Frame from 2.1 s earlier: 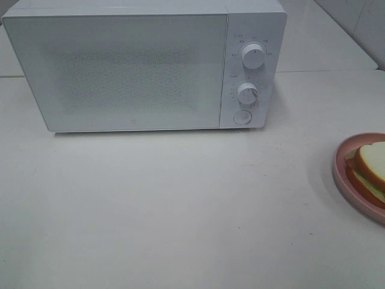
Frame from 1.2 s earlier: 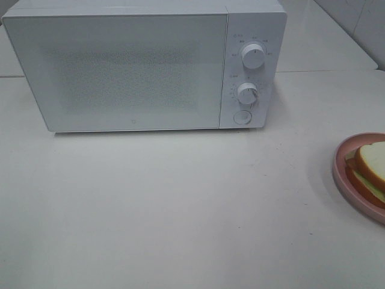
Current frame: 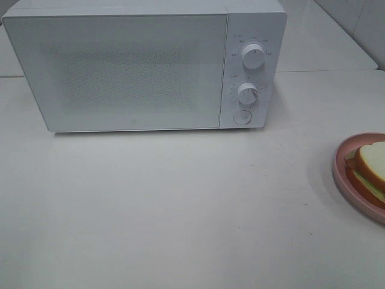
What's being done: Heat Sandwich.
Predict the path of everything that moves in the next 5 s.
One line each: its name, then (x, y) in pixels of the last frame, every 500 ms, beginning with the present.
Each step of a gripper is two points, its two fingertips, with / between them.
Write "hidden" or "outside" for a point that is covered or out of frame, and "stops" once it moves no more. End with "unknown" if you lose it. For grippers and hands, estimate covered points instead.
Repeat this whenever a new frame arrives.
black robot gripper: outside outside outside outside outside (358, 34)/(360, 23) (287, 82)/(288, 74) (250, 111)/(251, 103) (228, 131)/(230, 124) (229, 128)/(231, 120) (244, 133)/(242, 127)

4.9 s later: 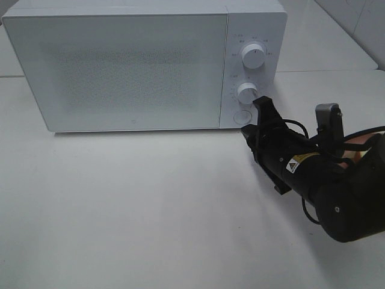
white microwave door: (123, 73) (123, 73) (123, 73) (123, 73) (123, 73) (123, 73) (123, 73) (123, 73) (123, 73) (120, 84) (96, 110)
black robot gripper: (244, 134)/(242, 128) (244, 128)/(242, 122) (236, 126)/(235, 120) (236, 126)/(236, 120) (238, 124)/(238, 118) (240, 122)/(240, 116) (241, 121)/(241, 115) stops

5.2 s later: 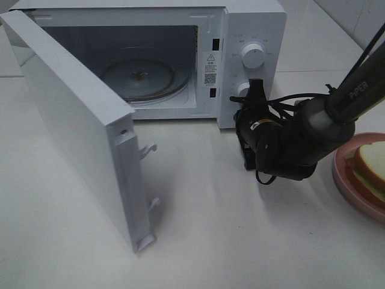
white microwave door: (82, 123) (52, 136) stops
black robot gripper: (241, 119)/(241, 113) (241, 119)/(241, 113) (239, 120)/(238, 114) (238, 119)/(237, 113) (239, 116)/(238, 110) (261, 104)/(259, 98) (268, 100)/(265, 94) (260, 97)/(260, 90) (278, 108)/(277, 99) (315, 122)/(317, 111) (335, 138)/(356, 116)

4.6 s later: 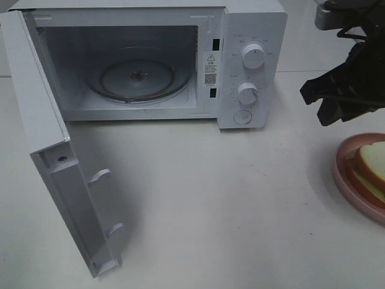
pink plate with sandwich: (378, 178) (378, 178) (378, 178) (378, 178) (378, 178) (378, 178) (380, 178) (381, 179) (381, 179) (383, 176) (384, 168)
black robot gripper: (323, 125)/(325, 113) (337, 141)/(363, 117) (328, 157)/(365, 141) (319, 172)/(367, 166) (320, 182)/(361, 178) (322, 190)/(353, 187) (332, 190)/(349, 186) (337, 189)/(347, 185) (337, 189)/(347, 185) (350, 186)/(360, 182) (375, 178)/(384, 175)

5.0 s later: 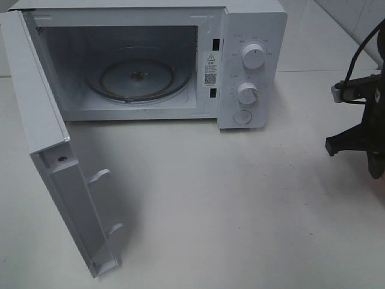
pink plate with sandwich: (384, 168) hidden hidden hidden hidden (298, 140) (262, 146) (231, 151) (219, 147) (188, 128) (156, 110)
black robot gripper: (375, 178)/(384, 175) (384, 168)/(384, 164) outside outside outside (331, 161)/(333, 154) (300, 170)/(302, 163) (274, 177)/(276, 170) (259, 171)/(262, 164) (223, 150)/(226, 143) (187, 131)/(190, 124)

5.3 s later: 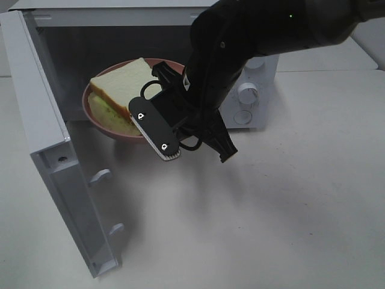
pink plate with sandwich: (139, 100) (132, 79) (133, 70) (137, 68) (141, 66) (143, 68) (144, 70) stops
black robot gripper: (168, 120)/(170, 114) (157, 98)/(159, 92) (156, 89)/(157, 83) (158, 87)/(159, 81) (159, 85)/(161, 79) (158, 87)/(160, 81) (160, 89)/(162, 83) (161, 102)/(169, 100) (164, 120)/(176, 121) (172, 135)/(178, 135) (198, 154)/(205, 154)

